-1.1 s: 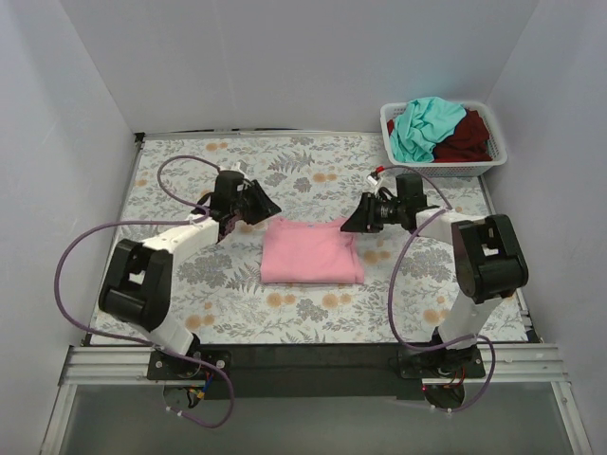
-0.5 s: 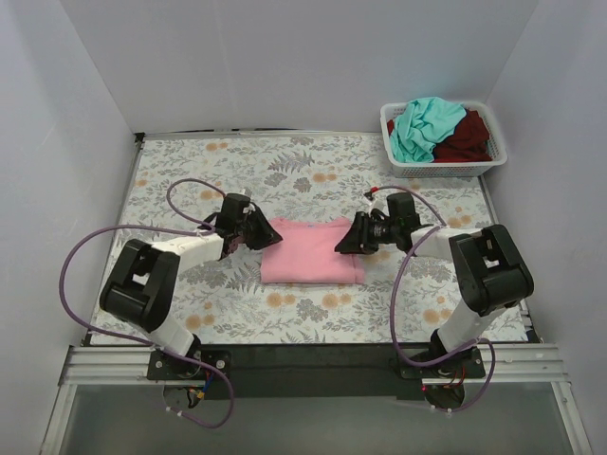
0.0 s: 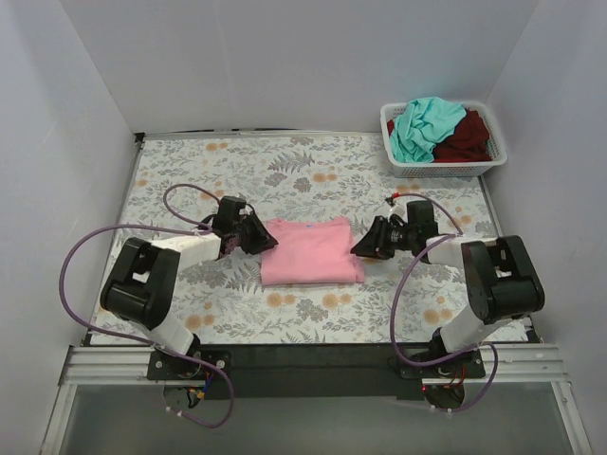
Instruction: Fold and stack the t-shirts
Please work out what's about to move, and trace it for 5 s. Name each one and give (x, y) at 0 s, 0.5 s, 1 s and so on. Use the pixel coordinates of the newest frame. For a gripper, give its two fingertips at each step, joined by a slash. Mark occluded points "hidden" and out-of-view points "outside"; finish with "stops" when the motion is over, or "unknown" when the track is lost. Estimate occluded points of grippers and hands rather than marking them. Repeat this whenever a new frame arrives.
folded pink t-shirt: (311, 251) (310, 252) (310, 253) (312, 252) (312, 251) (312, 249) (317, 249) (390, 235) (414, 230) (419, 230) (442, 222)
robot's left gripper: (273, 245)/(277, 242) (277, 263)/(281, 260) (268, 243)/(272, 239) (274, 240)/(278, 237) (266, 226)/(274, 221) (231, 202)/(251, 195) (226, 216)/(246, 210) stops
robot's right gripper: (351, 250)/(355, 252) (331, 268)/(335, 269) (335, 272)/(338, 273) (331, 227)/(335, 228) (345, 223)/(349, 225) (348, 244)/(360, 245) (351, 253)/(351, 253) (438, 231)/(446, 231) (388, 218)/(402, 215) (372, 243)/(384, 239) (412, 235)/(412, 235)

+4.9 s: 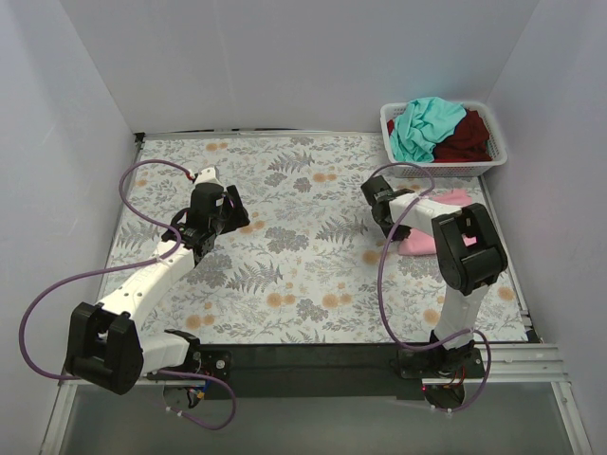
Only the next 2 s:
folded pink t-shirt: (440, 223) (456, 217) (464, 214) stops
robot's left gripper: (226, 218)/(246, 212) (227, 218)/(246, 213) (229, 220)/(248, 215) (215, 214)/(237, 206) (182, 238)/(209, 223)
robot's right gripper: (406, 237)/(406, 237) (428, 225)/(428, 225) (407, 211)/(422, 207) (437, 198)/(477, 199) (442, 238)/(481, 239)

